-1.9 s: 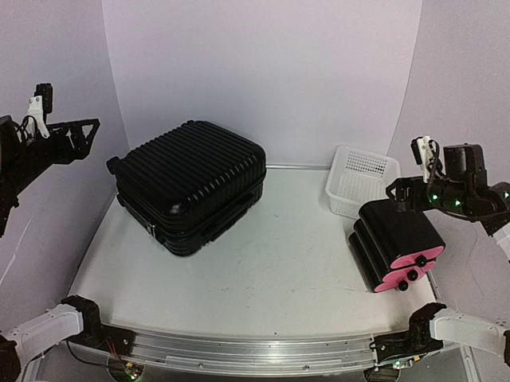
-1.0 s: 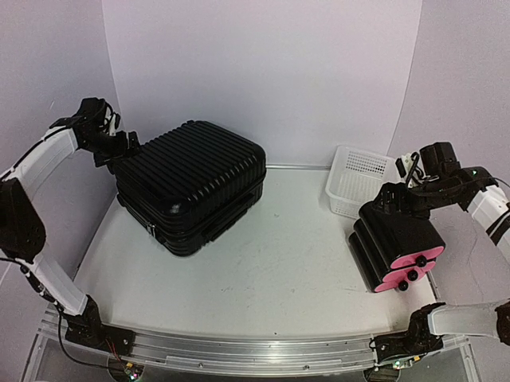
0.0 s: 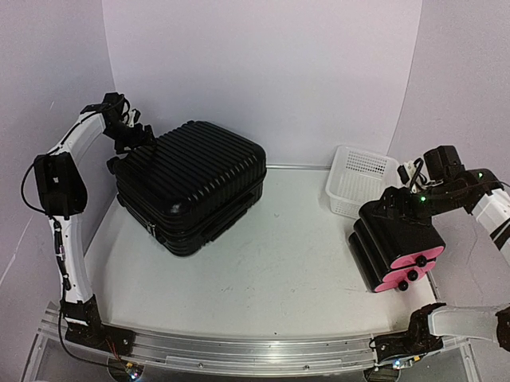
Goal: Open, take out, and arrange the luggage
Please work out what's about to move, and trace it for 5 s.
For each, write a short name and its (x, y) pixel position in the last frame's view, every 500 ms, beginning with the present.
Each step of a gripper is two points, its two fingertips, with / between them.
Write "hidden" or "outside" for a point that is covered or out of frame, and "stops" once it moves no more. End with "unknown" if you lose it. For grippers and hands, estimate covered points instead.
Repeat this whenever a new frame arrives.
black ribbed suitcase: (190, 185) (198, 190) (221, 200) (235, 205) (238, 205) (238, 201) (238, 198) (238, 198) (236, 197) (231, 193) (227, 191)
robot's left gripper: (135, 152)/(156, 145) (143, 158)/(163, 152) (167, 184)/(187, 177) (173, 198)/(196, 191) (174, 203)/(196, 195) (176, 201)/(198, 191) (177, 202)/(200, 193) (159, 186)/(182, 178) (212, 241)/(239, 246) (206, 231)/(236, 234) (202, 219)/(234, 223)
robot's right gripper: (374, 211)/(400, 220) (367, 214)/(392, 223) (329, 219)/(355, 225) (304, 184)/(330, 196) (285, 184)/(311, 188) (277, 165)/(299, 172) (277, 166)/(303, 171) (306, 179)/(334, 180) (301, 206)/(330, 208) (283, 196)/(309, 204) (274, 203)/(298, 213)

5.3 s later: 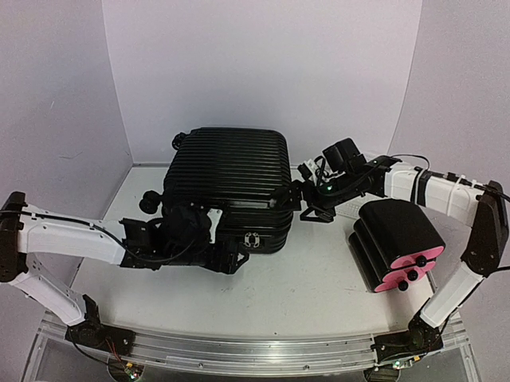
robot's left gripper: (223, 251)/(247, 257) (237, 244)/(251, 249) (240, 236)/(251, 239) (240, 238)/(251, 241) (242, 237)/(248, 239) (246, 234)/(249, 235) (249, 235)/(249, 235) (245, 235)/(245, 235) (221, 235)/(221, 235) (180, 232)/(180, 232) (168, 231)/(168, 231)
robot's right gripper: (277, 208)/(301, 218) (279, 204)/(303, 213) (281, 202)/(305, 211) (282, 201)/(305, 210) (282, 201)/(305, 210) (283, 199)/(306, 209) (285, 199)/(308, 209) (285, 199)/(308, 208) (286, 201)/(310, 209) (287, 204)/(311, 211) (280, 215)/(306, 214)

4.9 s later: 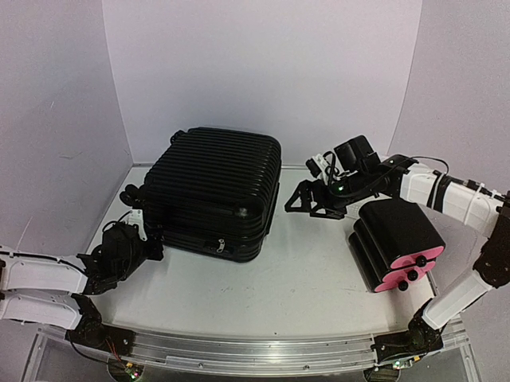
black ribbed suitcase: (212, 193) (229, 188) (233, 189) (233, 189) (233, 189) (233, 189) (232, 188) stops
robot's left gripper: (161, 230)/(161, 230) (196, 231)/(196, 231) (193, 236)/(197, 237) (187, 233)/(207, 240) (196, 236)/(208, 240) (202, 234)/(207, 236) (202, 232)/(207, 234) (200, 232)/(204, 233) (201, 229)/(206, 230) (195, 232)/(203, 231) (195, 232)/(201, 231)
robot's right gripper: (286, 208)/(310, 214) (254, 232)/(280, 211) (242, 219)/(271, 196) (229, 210)/(258, 189) (227, 209)/(256, 189) stops

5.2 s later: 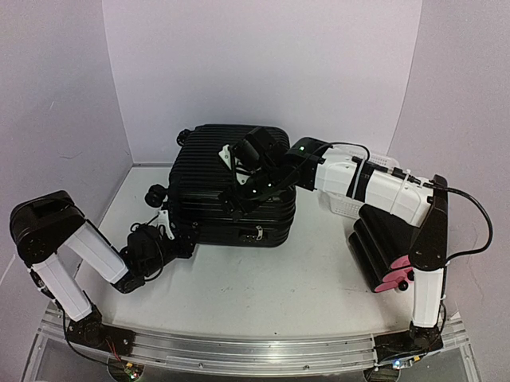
black ribbed suitcase: (229, 185) (226, 185) (218, 183) (215, 183) (212, 182) (212, 183) (222, 186) (235, 190) (240, 191) stops
robot's left gripper: (195, 229)/(198, 229) (184, 226)/(184, 226) (159, 217)/(159, 217) (141, 210)/(151, 207) (132, 159)/(154, 151) (143, 169)/(161, 159) (152, 187)/(166, 180) (180, 221)/(190, 214) (183, 227)/(191, 219) (176, 220)/(187, 214) (172, 226)/(186, 220)
robot's right gripper: (224, 209)/(253, 190) (226, 207)/(256, 189) (228, 199)/(260, 185) (240, 208)/(271, 197) (254, 212)/(284, 201) (254, 228)/(284, 215) (249, 227)/(278, 214) (249, 247)/(271, 222) (216, 233)/(222, 194) (193, 229)/(201, 193) (210, 237)/(234, 225)

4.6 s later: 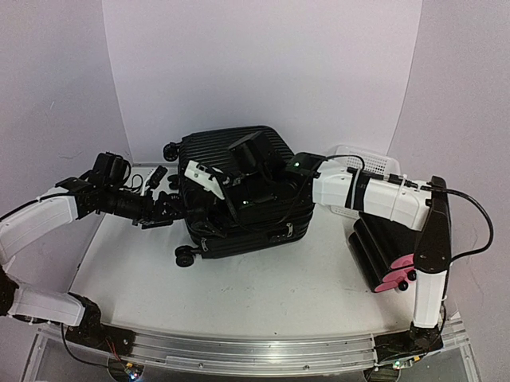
black ribbed suitcase: (240, 191) (240, 191) (244, 192) (249, 194) (251, 194) (252, 194) (252, 194) (250, 194) (249, 194) (246, 193) (240, 191)
robot's left gripper: (172, 221)/(186, 215) (174, 227)/(187, 221) (179, 220)/(189, 217) (199, 229)/(210, 226) (207, 234)/(218, 229) (208, 234)/(219, 229) (207, 233)/(218, 228) (207, 233)/(218, 228) (197, 229)/(210, 226) (188, 227)/(201, 224) (168, 220)/(182, 216)
robot's right gripper: (193, 227)/(204, 193) (212, 244)/(237, 233) (250, 221)/(273, 217) (268, 223)/(291, 216) (229, 254)/(251, 244) (233, 249)/(247, 245) (238, 247)/(239, 247) (209, 243)/(209, 242) (202, 267)/(229, 252) (304, 248)/(336, 234) (295, 246)/(313, 240)

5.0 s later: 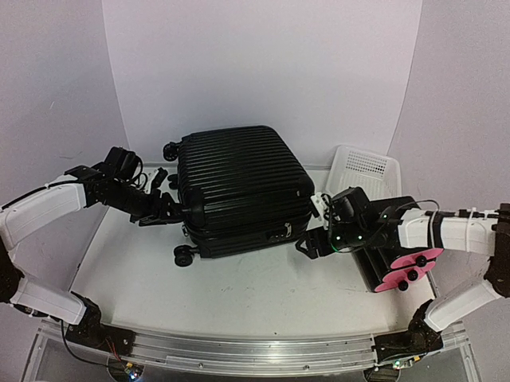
robot's left gripper: (168, 220)/(182, 216) (166, 220)/(179, 215) (171, 212)/(173, 211) (171, 212)/(174, 211) (171, 211)/(173, 210) (170, 210)/(172, 209) (163, 215)/(177, 210) (170, 224)/(193, 224) (176, 226)/(196, 226) (169, 226)/(186, 226) (160, 220)/(178, 220)
robot's right gripper: (298, 245)/(316, 239) (282, 231)/(294, 228) (281, 228)/(289, 227) (286, 225)/(288, 225) (286, 224)/(288, 225) (284, 220)/(287, 222) (290, 218)/(291, 218) (301, 229)/(302, 229) (297, 236)/(298, 236) (314, 238)/(315, 237) (316, 231)/(316, 231)

